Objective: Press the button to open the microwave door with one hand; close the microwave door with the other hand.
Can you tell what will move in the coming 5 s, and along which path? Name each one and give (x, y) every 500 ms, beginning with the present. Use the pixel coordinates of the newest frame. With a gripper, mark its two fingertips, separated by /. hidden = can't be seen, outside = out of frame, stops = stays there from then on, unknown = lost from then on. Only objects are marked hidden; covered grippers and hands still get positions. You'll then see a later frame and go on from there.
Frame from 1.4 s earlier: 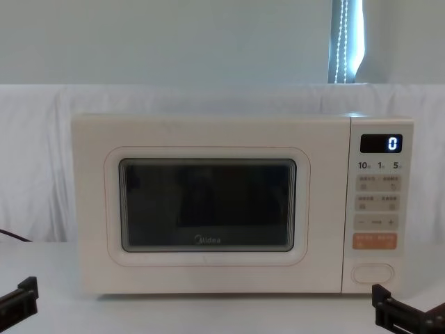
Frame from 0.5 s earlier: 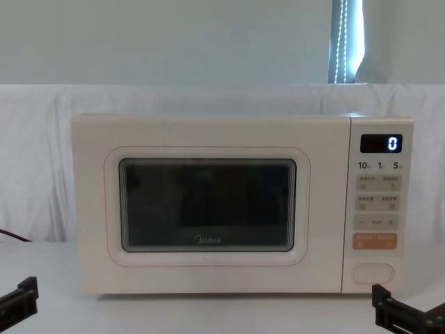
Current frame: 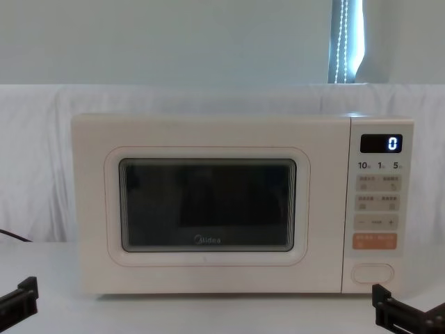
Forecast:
right black gripper: (377, 294)/(444, 287) (390, 292)/(437, 287) (404, 290)/(429, 287) (413, 288)/(420, 287) (404, 285)/(411, 285) (395, 283)/(402, 282) (386, 281)/(393, 281) (378, 280)/(384, 279) (377, 276)/(383, 275) (379, 273)/(385, 273) (379, 272)/(385, 272)

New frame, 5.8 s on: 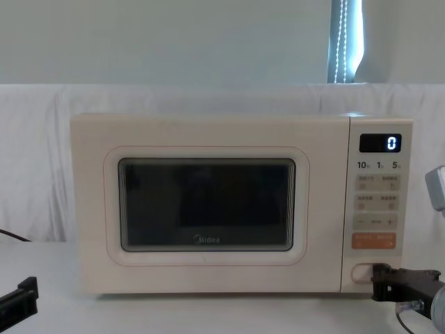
cream microwave door: (211, 205) (210, 206) (205, 218) (176, 232) (129, 232) stops
left black gripper: (31, 287)/(0, 296) (31, 287)/(0, 296) (31, 287)/(0, 296) (31, 287)/(0, 296) (31, 287)/(0, 296) (31, 287)/(0, 296) (31, 287)/(0, 296) (31, 287)/(0, 296) (31, 287)/(0, 296) (28, 287)/(0, 295) (12, 286)/(0, 290)
right black gripper: (375, 271)/(382, 271) (370, 271)/(376, 270) (367, 271)/(373, 270) (370, 272)/(376, 271) (375, 274)/(382, 273) (384, 274)/(390, 273) (392, 274)/(399, 273) (397, 273)/(404, 273) stops

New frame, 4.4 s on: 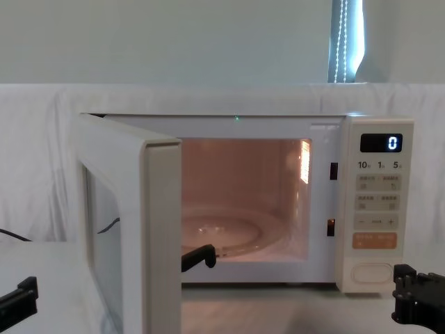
cream microwave door: (129, 232) (129, 232) (129, 232) (129, 232) (129, 232) (129, 232) (139, 232) (182, 232) (200, 227) (212, 220) (216, 215)
left black gripper: (31, 287)/(0, 296) (15, 286)/(0, 291) (6, 286)/(0, 288) outside (15, 238)/(8, 238) (50, 188)/(42, 188) (90, 160)/(83, 159) (125, 158)/(118, 156) (160, 154)/(154, 153) (196, 150)/(190, 150) (221, 147)/(215, 146)

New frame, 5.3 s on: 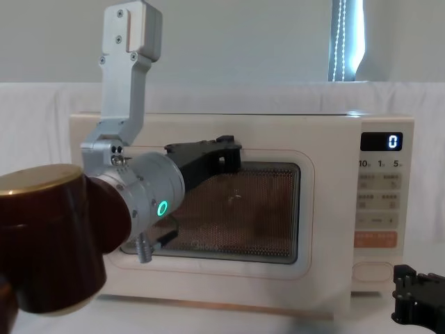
cream microwave door: (216, 212) (214, 210) (213, 207) (212, 205) stops
left black gripper: (232, 145)/(225, 144) (237, 143)/(230, 142) (242, 141)/(236, 141) (245, 141)/(239, 141) (244, 142)/(238, 142) (229, 150)/(223, 149) (178, 182)/(171, 182) (131, 218)/(124, 218) (91, 260)/(84, 260) (76, 278)/(68, 278) (76, 278)/(68, 278)

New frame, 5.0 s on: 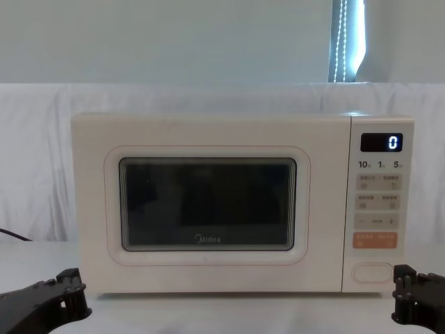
left black gripper: (76, 278)/(68, 278) (76, 278)/(68, 278) (76, 278)/(68, 278) (76, 278)/(68, 278) (77, 278)/(68, 278) (87, 275)/(60, 278) (102, 272)/(47, 280) (109, 271)/(40, 281) stops
right black gripper: (397, 273)/(404, 273) (397, 273)/(404, 273) (390, 273)/(408, 271) (375, 274)/(421, 269) (367, 276)/(428, 269) stops

